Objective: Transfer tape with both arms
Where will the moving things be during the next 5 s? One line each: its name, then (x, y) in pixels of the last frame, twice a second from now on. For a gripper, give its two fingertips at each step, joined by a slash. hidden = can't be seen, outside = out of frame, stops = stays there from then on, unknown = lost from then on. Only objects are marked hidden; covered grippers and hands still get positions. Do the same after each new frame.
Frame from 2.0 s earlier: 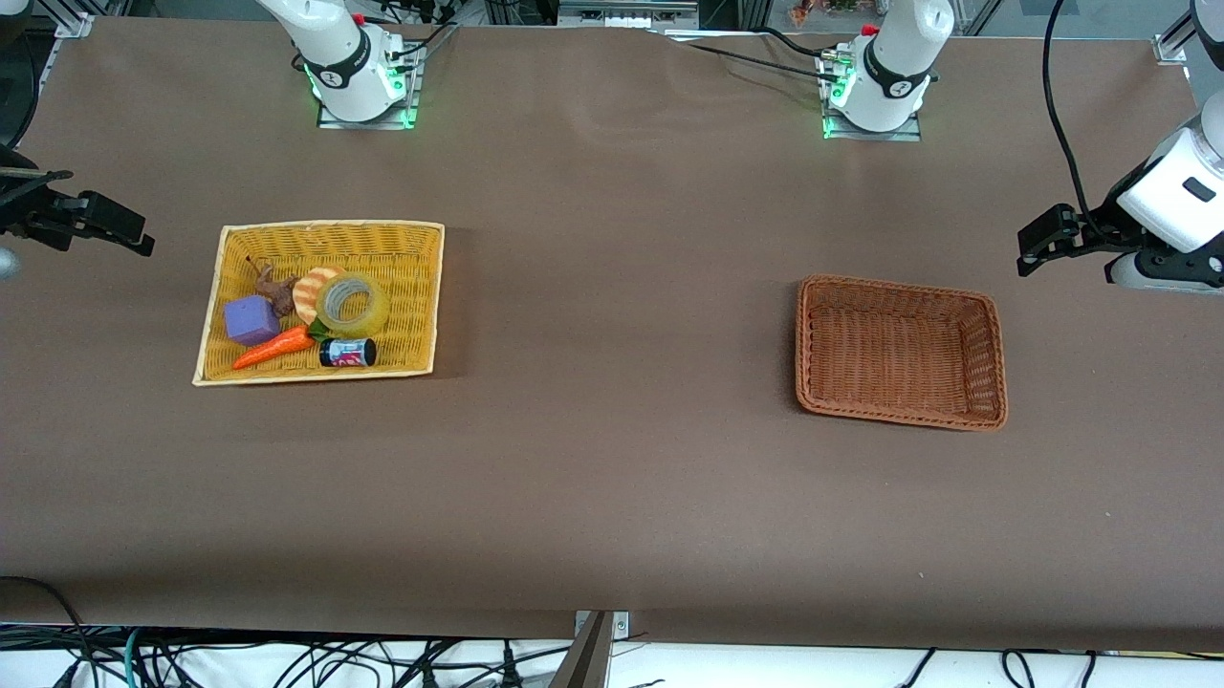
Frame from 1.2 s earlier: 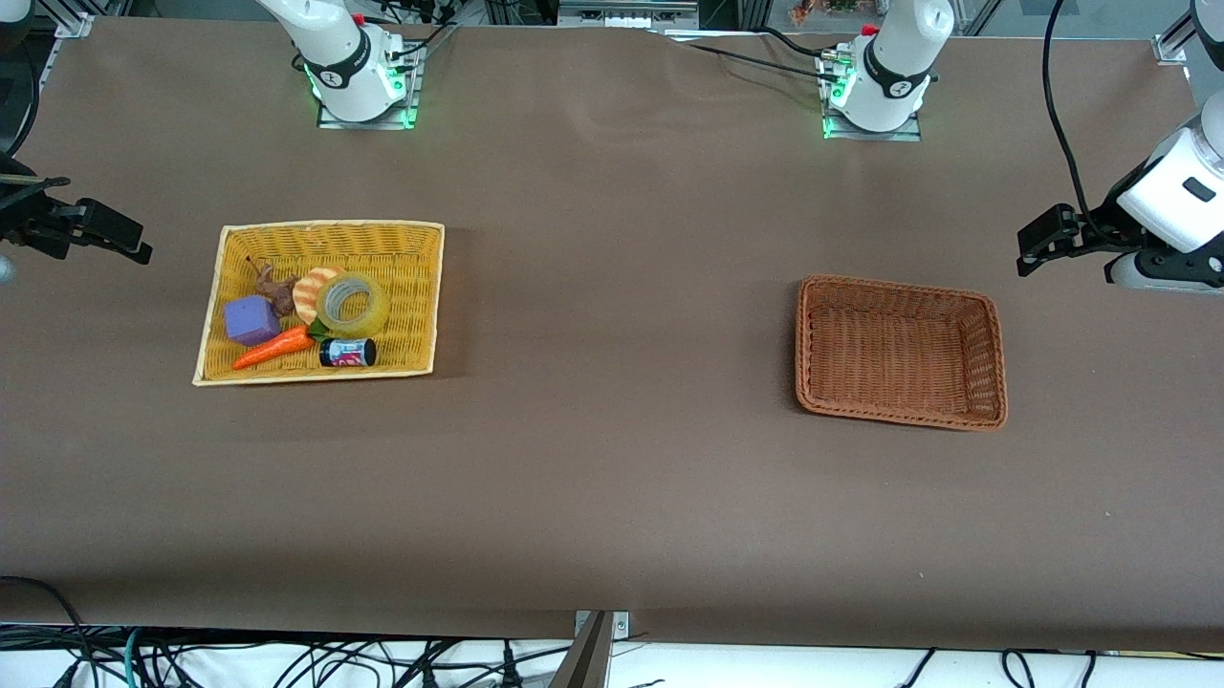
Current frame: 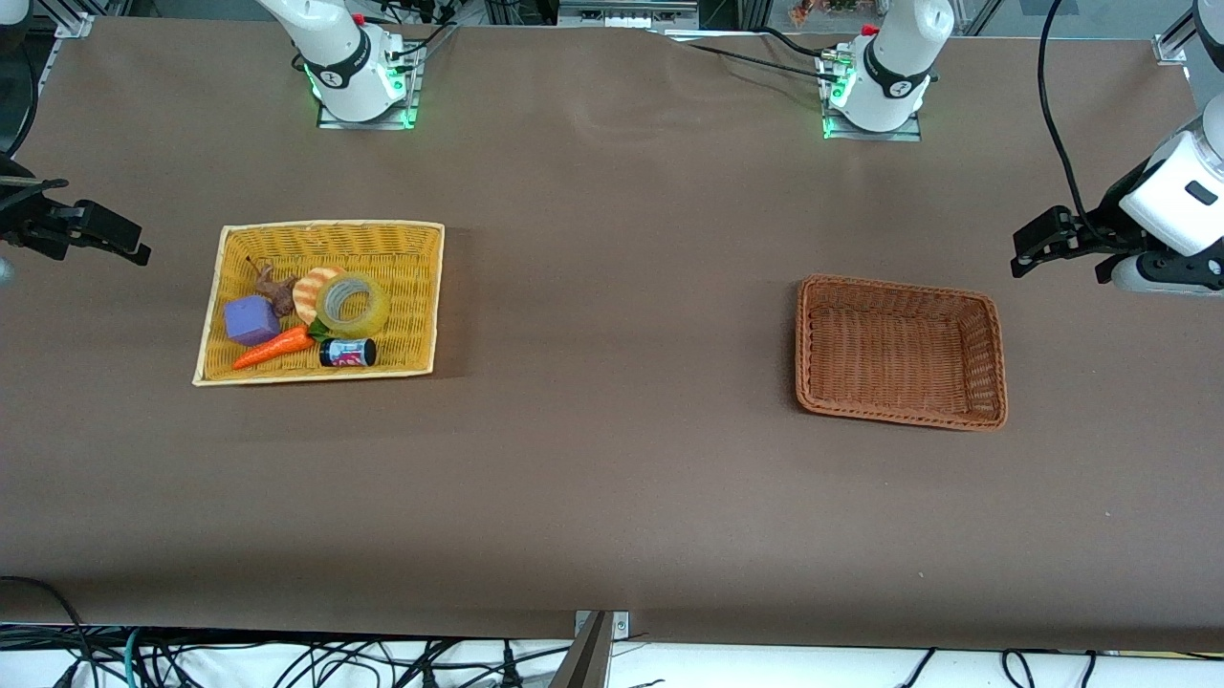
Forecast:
robot's right gripper: (68, 252)/(143, 257) (68, 252)/(143, 257) (73, 255)/(147, 260) (152, 292)/(219, 293) (287, 324)/(346, 324) (341, 317)/(391, 317) (344, 303)/(393, 304) (350, 298)/(396, 298) (370, 301)/(382, 301) (379, 312)/(392, 312) (531, 308)/(543, 311)

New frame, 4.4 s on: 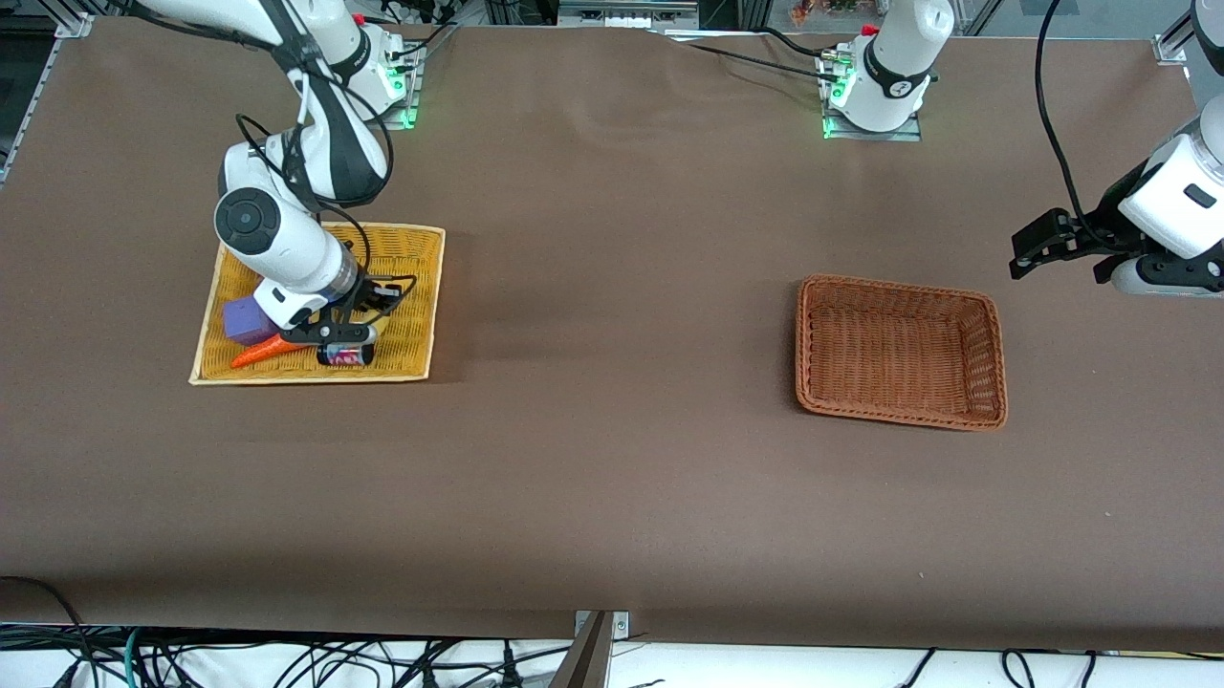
yellowish tape roll: (354, 304) hidden hidden hidden hidden (620, 298) (620, 298) (620, 298) (620, 298) (623, 298) (678, 305)
robot's left gripper: (1015, 270)/(1093, 275) (1004, 275)/(1081, 280) (978, 263)/(1051, 276) (846, 268)/(909, 290) (759, 297)/(820, 312) (748, 312)/(806, 324) (675, 312)/(729, 321) (631, 287)/(681, 293) (622, 293)/(667, 297) (635, 295)/(652, 296) (680, 300)/(692, 301)
robot's right gripper: (373, 311)/(385, 311) (503, 309)/(516, 312) (619, 311)/(630, 315) (640, 301)/(651, 305) (630, 307)/(657, 315) (537, 318)/(594, 329) (285, 348)/(354, 343) (114, 316)/(190, 321) (88, 319)/(167, 322) (34, 261)/(118, 268) (84, 263)/(163, 264)

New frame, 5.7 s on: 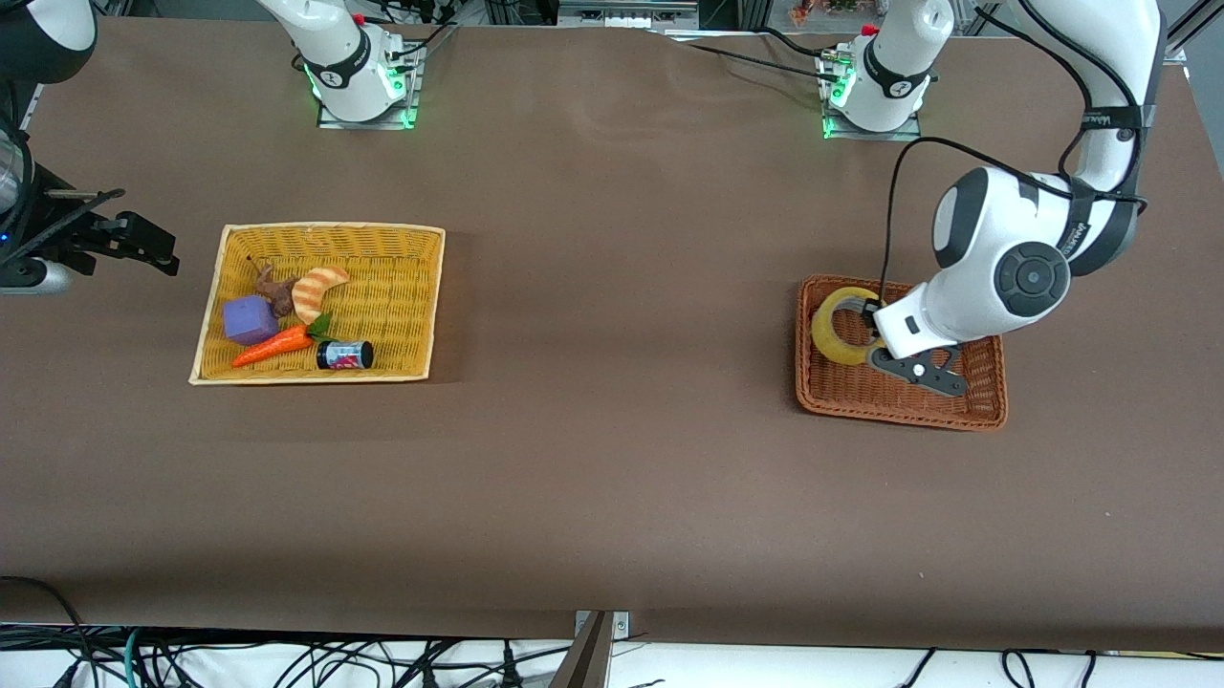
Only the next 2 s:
yellowish tape roll: (847, 325) (860, 345) stops
robot's left gripper: (876, 330)/(888, 335) (883, 351)/(895, 355) (885, 354)/(918, 367) (941, 263)/(1009, 291) (986, 219)/(1061, 247)

